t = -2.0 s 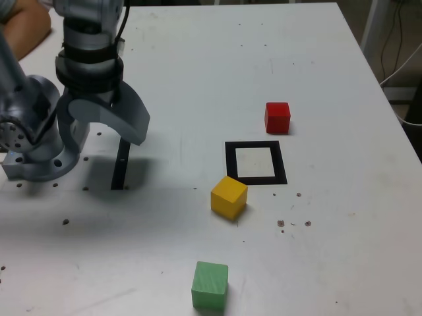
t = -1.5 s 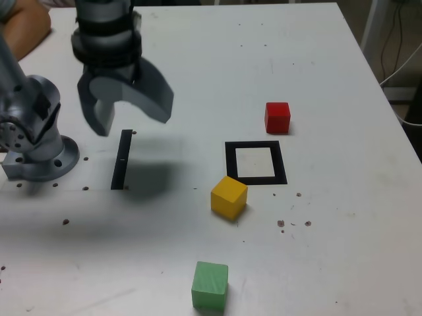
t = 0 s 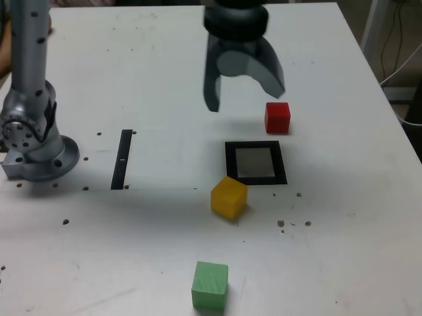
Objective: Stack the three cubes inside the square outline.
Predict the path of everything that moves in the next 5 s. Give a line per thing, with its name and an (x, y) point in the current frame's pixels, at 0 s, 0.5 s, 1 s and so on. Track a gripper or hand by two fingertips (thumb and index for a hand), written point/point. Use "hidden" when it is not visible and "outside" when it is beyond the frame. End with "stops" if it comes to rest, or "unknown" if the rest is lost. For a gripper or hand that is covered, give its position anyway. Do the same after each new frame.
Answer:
red cube: (278, 118) (278, 118) (278, 118) (278, 118) (278, 118) (277, 118) (276, 117) (274, 114) (264, 117) (254, 140) (250, 146)
gripper: (276, 110)/(219, 103) (293, 122)/(241, 113) (304, 126)/(254, 117) (303, 125)/(256, 116) (295, 131)/(257, 123) (290, 132)/(259, 125) (281, 128)/(266, 126) (276, 128)/(263, 125) (267, 129)/(252, 127) (256, 150)/(241, 149) (253, 159)/(238, 158)

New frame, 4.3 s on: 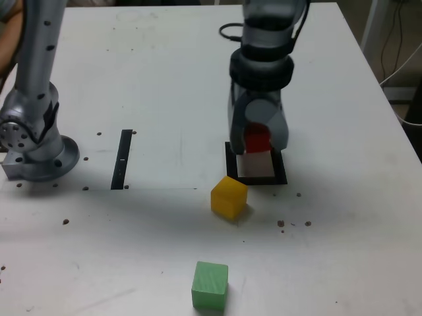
red cube: (257, 136) (249, 145) (252, 148) (252, 152) (253, 156) stops
gripper: (262, 148)/(247, 147) (254, 156)/(238, 155) (256, 160)/(241, 159) (255, 164)/(239, 162) (264, 168)/(241, 165) (282, 169)/(239, 164) (294, 160)/(237, 153) (280, 147)/(217, 138) (261, 176)/(195, 154) (250, 193)/(194, 156) (252, 220)/(198, 183)

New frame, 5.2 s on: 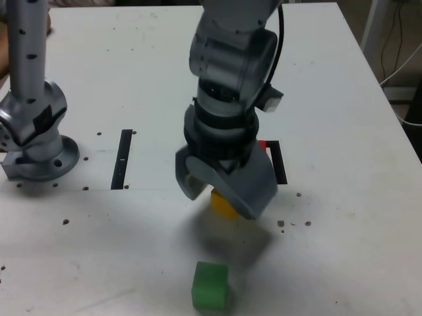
yellow cube: (229, 197) (229, 197) (229, 197) (229, 197) (229, 196) (227, 178) (227, 138) (239, 113) (248, 126) (252, 129) (252, 131)
gripper: (259, 225)/(205, 189) (249, 227)/(200, 194) (230, 218)/(203, 199) (233, 216)/(215, 205) (230, 212)/(215, 203) (222, 190)/(216, 187) (219, 140)/(215, 139) (232, 124)/(228, 124) (240, 142)/(237, 141) (243, 141)/(239, 141) (245, 144)/(239, 143)

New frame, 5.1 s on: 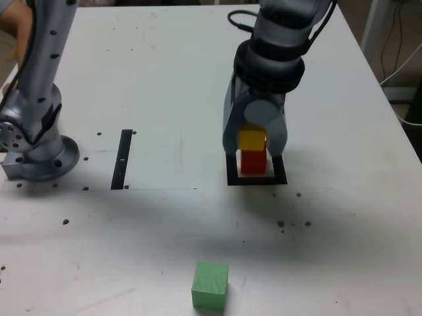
yellow cube: (253, 132) (252, 134) (253, 136) (254, 138) (255, 139) (256, 140) (256, 140) (256, 140) (256, 140) (256, 140) hidden
human hand: outside (91, 136)/(96, 147) (87, 133)/(92, 144) (84, 132)/(90, 142) outside outside outside outside outside outside outside
gripper: (244, 146)/(239, 145) (245, 148)/(239, 147) (247, 149)/(240, 148) (261, 156)/(240, 153) (297, 158)/(239, 149) (295, 155)/(236, 146) (278, 144)/(212, 134) (251, 184)/(178, 171) (237, 281)/(157, 263) (245, 285)/(170, 272) (236, 286)/(174, 275)

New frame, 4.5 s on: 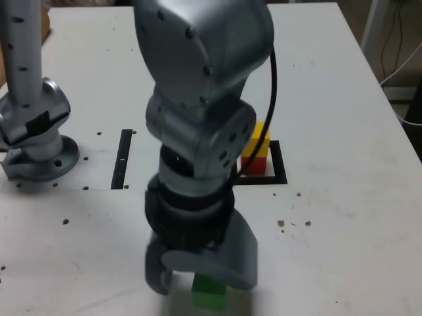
green cube: (210, 286) (210, 286) (210, 286) (204, 287) (198, 288) (210, 250) (231, 184) (242, 138) (250, 122) (257, 119) (258, 117)
gripper: (245, 285)/(170, 272) (236, 286)/(174, 275) (234, 294)/(183, 284) (225, 296)/(188, 288) (206, 296)/(186, 291) (205, 266)/(189, 261) (235, 198)/(219, 194) (248, 140)/(233, 137) (250, 124)/(236, 122) (259, 127)/(245, 124) (260, 122)/(247, 120)

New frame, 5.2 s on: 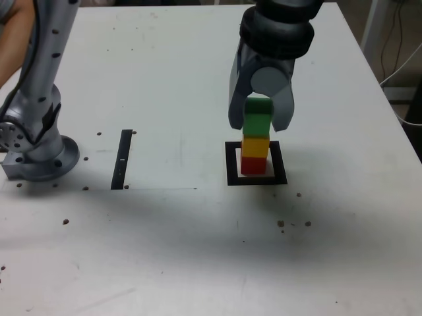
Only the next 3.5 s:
gripper: (259, 124)/(245, 121) (266, 129)/(245, 125) (282, 132)/(245, 124) (292, 137)/(237, 125) (305, 126)/(242, 116) (305, 113)/(239, 107) (273, 92)/(204, 87) (199, 114)/(136, 100)

